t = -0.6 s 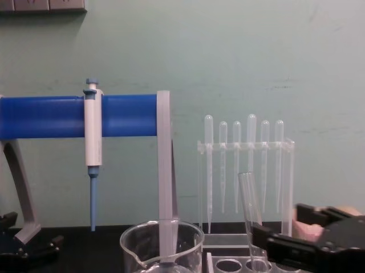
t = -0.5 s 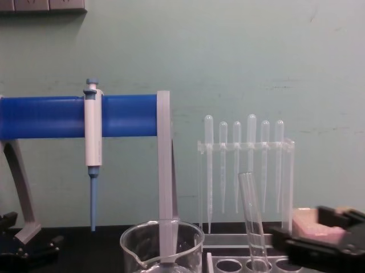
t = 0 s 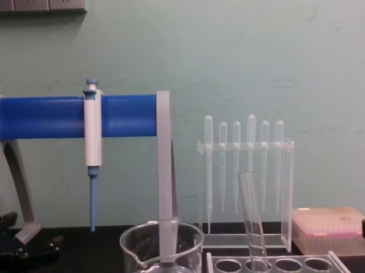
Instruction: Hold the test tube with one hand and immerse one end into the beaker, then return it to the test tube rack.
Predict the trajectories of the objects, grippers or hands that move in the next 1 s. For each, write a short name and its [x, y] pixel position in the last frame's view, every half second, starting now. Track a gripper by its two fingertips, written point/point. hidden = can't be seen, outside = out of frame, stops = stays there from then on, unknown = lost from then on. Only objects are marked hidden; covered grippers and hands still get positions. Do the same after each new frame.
robot's right gripper: outside outside [358, 259]/outside

